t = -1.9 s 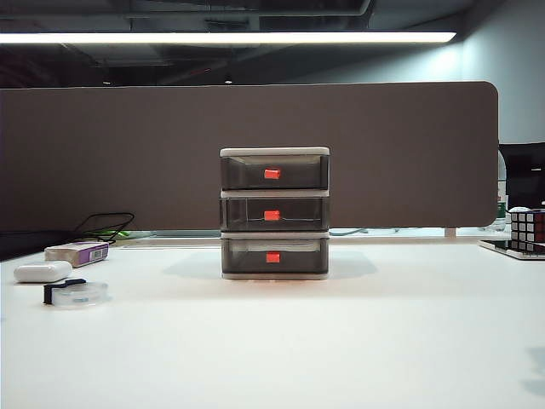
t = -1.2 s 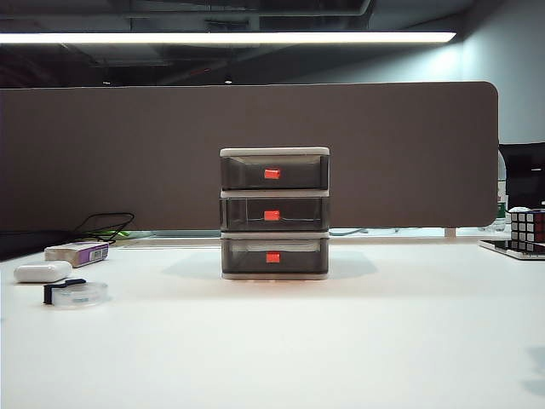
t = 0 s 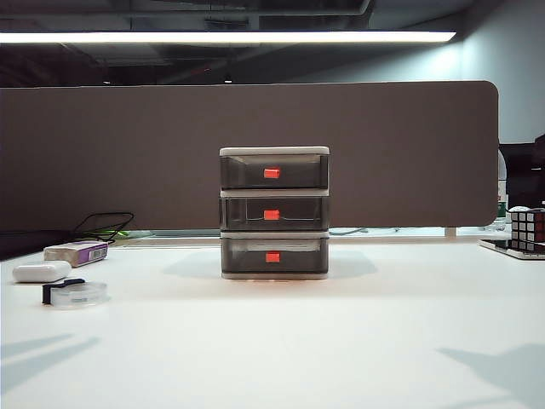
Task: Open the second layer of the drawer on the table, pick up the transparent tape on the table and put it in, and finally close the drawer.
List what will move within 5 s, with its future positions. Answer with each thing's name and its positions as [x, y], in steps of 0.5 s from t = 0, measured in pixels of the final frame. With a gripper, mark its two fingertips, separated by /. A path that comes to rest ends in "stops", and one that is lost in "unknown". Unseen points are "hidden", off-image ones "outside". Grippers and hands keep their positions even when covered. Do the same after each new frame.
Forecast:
robot's left gripper: outside [33, 102]/[42, 73] [72, 143]/[91, 129] [133, 159]/[154, 149] [249, 177]/[269, 169] [234, 165]/[255, 161] [241, 205]/[288, 195] [247, 214]/[292, 206] [244, 214]/[288, 204] [254, 224]/[298, 213] [264, 214]/[308, 206]
robot's right gripper: outside [513, 66]/[513, 66] [370, 60]/[370, 60] [341, 64]/[341, 64] [337, 85]/[337, 85] [342, 123]/[342, 123] [337, 149]/[337, 149] [333, 139]/[333, 139] [330, 149]/[330, 149] stops

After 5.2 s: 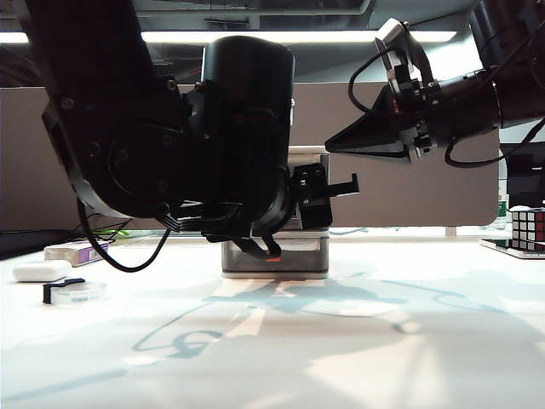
translucent drawer with red handle: [274, 214] [274, 214] [274, 214] [274, 214] [274, 214] [274, 214] [276, 214] [280, 215] [290, 217] [295, 219] [295, 219]
robot's left gripper: [255, 214]/[299, 207] [253, 220]/[288, 215] [254, 221]/[287, 217] [260, 221]/[287, 217] [269, 219]/[280, 217] [273, 217]/[276, 216] [278, 219]/[281, 219] [280, 219]/[283, 219] [299, 223]/[302, 223] [304, 228]/[307, 227] [281, 229]/[324, 228]
robot's right gripper: [329, 146]/[329, 146] [329, 146]/[329, 146] [329, 146]/[329, 146] [327, 146]/[327, 146] [325, 147]/[325, 147] [324, 147]/[324, 147] [314, 153]/[314, 153] [299, 166]/[299, 166] [293, 163]/[293, 163] stops

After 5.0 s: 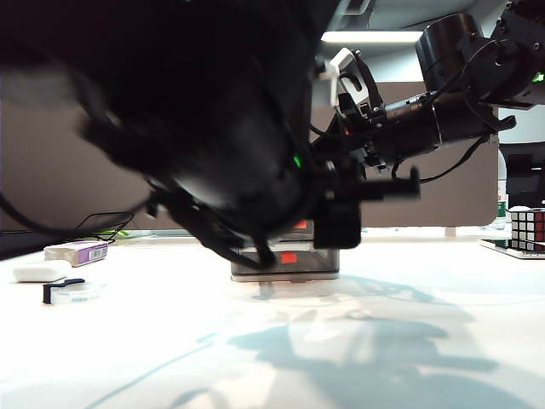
transparent tape roll: [77, 294] [77, 294] [77, 294] [77, 294] [77, 294] [77, 294] [77, 294] [77, 294] [77, 294] [77, 280] [133, 211]
robot's left gripper: [281, 228]/[324, 227] [118, 165]/[157, 168] outside/[25, 205] [10, 210]/[52, 213] [45, 273]/[90, 285] [61, 281]/[107, 295] [55, 288]/[102, 304] [62, 290]/[109, 305] [64, 291]/[104, 303] [84, 293]/[107, 300] [117, 152]/[138, 149]
robot's right gripper: [292, 164]/[292, 164] [291, 162]/[291, 162] [286, 159]/[286, 159] stops

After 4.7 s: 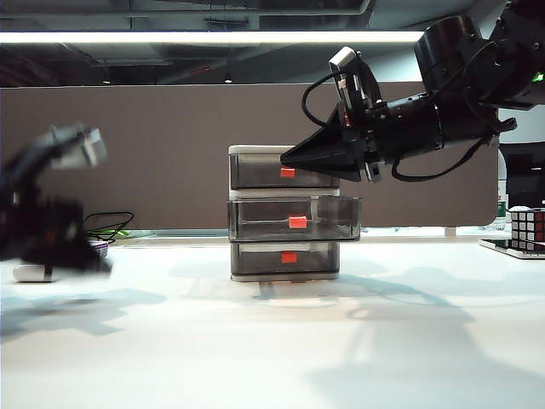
transparent tape roll: [77, 268] [181, 161] [284, 182] [276, 210] [271, 228] [271, 228] [270, 226] [267, 223] [266, 222] stops
translucent drawer with red handle: [295, 219] [295, 219] [295, 219] [295, 219] [295, 219] [295, 219] [293, 218] [289, 216] [286, 215] stops
robot's left gripper: [80, 264]/[104, 270] [181, 125]/[200, 118] [280, 179]/[303, 177] [264, 179]/[298, 176] [255, 206]/[256, 205] [283, 245]/[285, 244] [284, 240]/[285, 240] [274, 226]/[276, 226] [275, 233]/[276, 234] [260, 215]/[262, 216] [244, 147]/[245, 147]
robot's right gripper: [284, 159]/[284, 159] [281, 158]/[281, 158] [280, 145]/[280, 145] [280, 142]/[280, 142] [277, 116]/[277, 116] [274, 109]/[274, 109] [276, 135]/[276, 135] [277, 137]/[277, 137] [277, 138]/[277, 138] [277, 140]/[277, 140] [289, 129]/[289, 129]

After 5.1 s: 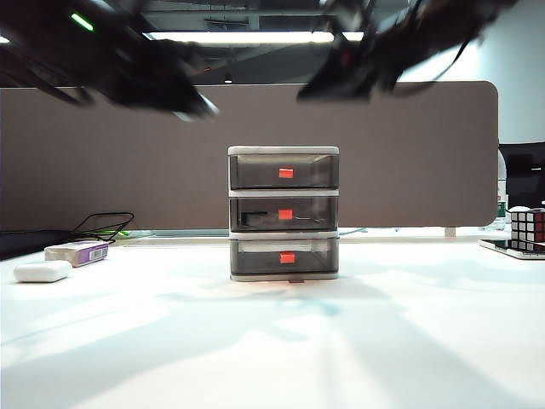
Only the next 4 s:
robot's left gripper: [201, 106]/[203, 107] outside outside outside outside outside outside outside outside
robot's right gripper: [303, 90]/[303, 90] [391, 76]/[391, 76] [419, 161]/[419, 161] [456, 198]/[456, 198] [493, 159]/[493, 159] outside outside outside outside

